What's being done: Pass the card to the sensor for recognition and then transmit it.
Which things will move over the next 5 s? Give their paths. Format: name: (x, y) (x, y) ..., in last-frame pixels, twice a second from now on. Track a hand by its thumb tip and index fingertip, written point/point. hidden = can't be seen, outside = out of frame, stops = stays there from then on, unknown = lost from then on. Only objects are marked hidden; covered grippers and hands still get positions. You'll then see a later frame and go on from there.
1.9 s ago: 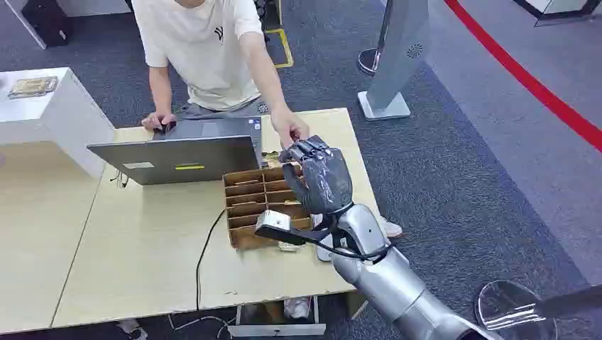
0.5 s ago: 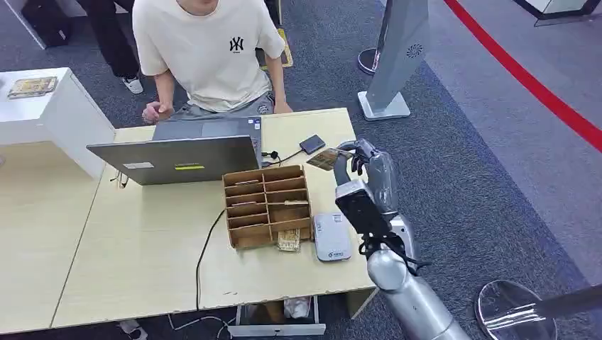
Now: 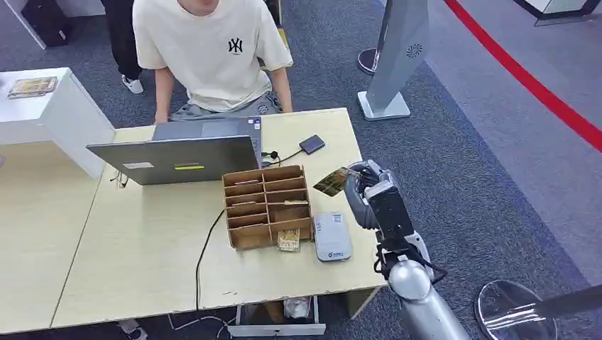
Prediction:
yellow and black printed card: (332, 182) (329, 196) (328, 205) (328, 207) (327, 210) (327, 214) (328, 218) (328, 222) stops
robot hand: (350, 176)/(349, 169) (345, 189)/(343, 183) (341, 196)/(340, 191) (339, 200)/(338, 193) (338, 203)/(337, 196) (336, 205)/(335, 199) (337, 209)/(336, 203) (336, 213)/(335, 207) (335, 216)/(334, 210) stops

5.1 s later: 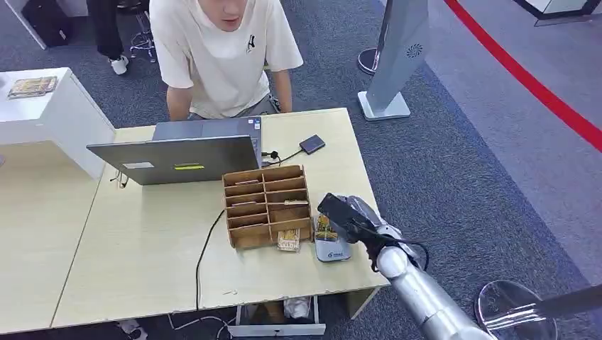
yellow and black printed card: (327, 226) (327, 229) (326, 229) (326, 229) (325, 229) (325, 229) (325, 229) (324, 226) (327, 216) (335, 199) (340, 187)
robot hand: (334, 218)/(333, 211) (332, 219)/(331, 213) (331, 220)/(330, 213) (331, 220)/(330, 213) (330, 220)/(329, 213) (330, 220)/(329, 213) (330, 220)/(329, 213) (330, 217)/(329, 210) (334, 207)/(333, 200) (345, 190)/(344, 183) (355, 179)/(354, 173)

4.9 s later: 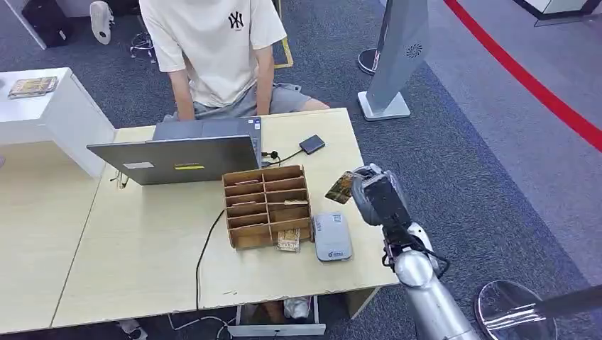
yellow and black printed card: (342, 187) (332, 187) (322, 188) (307, 186) (289, 179) (276, 167) (268, 155) (264, 147) (262, 142) hidden hidden
robot hand: (357, 179)/(356, 173) (348, 179)/(346, 172) (339, 179)/(337, 172) (325, 176)/(322, 169) (306, 167)/(303, 161) (288, 156)/(283, 150) (273, 147)/(267, 139) (267, 139)/(261, 129) (261, 141)/(256, 124) (256, 157)/(250, 125) (250, 173)/(245, 126)
human hand on the right: outside outside (240, 112)/(241, 119) (237, 107)/(239, 115) (237, 97)/(241, 103) (248, 91)/(256, 97) (260, 101)/(272, 108) (257, 114)/(269, 116) (253, 121)/(263, 121) (246, 118)/(253, 121) (238, 114)/(243, 120)

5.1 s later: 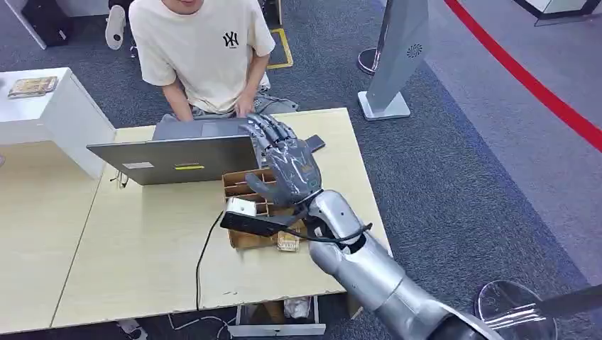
thin pale-edged card: hidden hidden hidden hidden hidden (295, 204) (297, 204) (299, 199) (296, 181) (289, 157) (260, 130)
robot hand: (249, 177)/(244, 127) (258, 191)/(253, 152) (267, 205)/(262, 178) (277, 219)/(271, 204) (282, 214)/(278, 198) (290, 211)/(285, 198) (295, 209)/(292, 199) (299, 203)/(297, 196) (299, 186)/(298, 178) (295, 161)/(295, 154) (268, 135)/(268, 126)

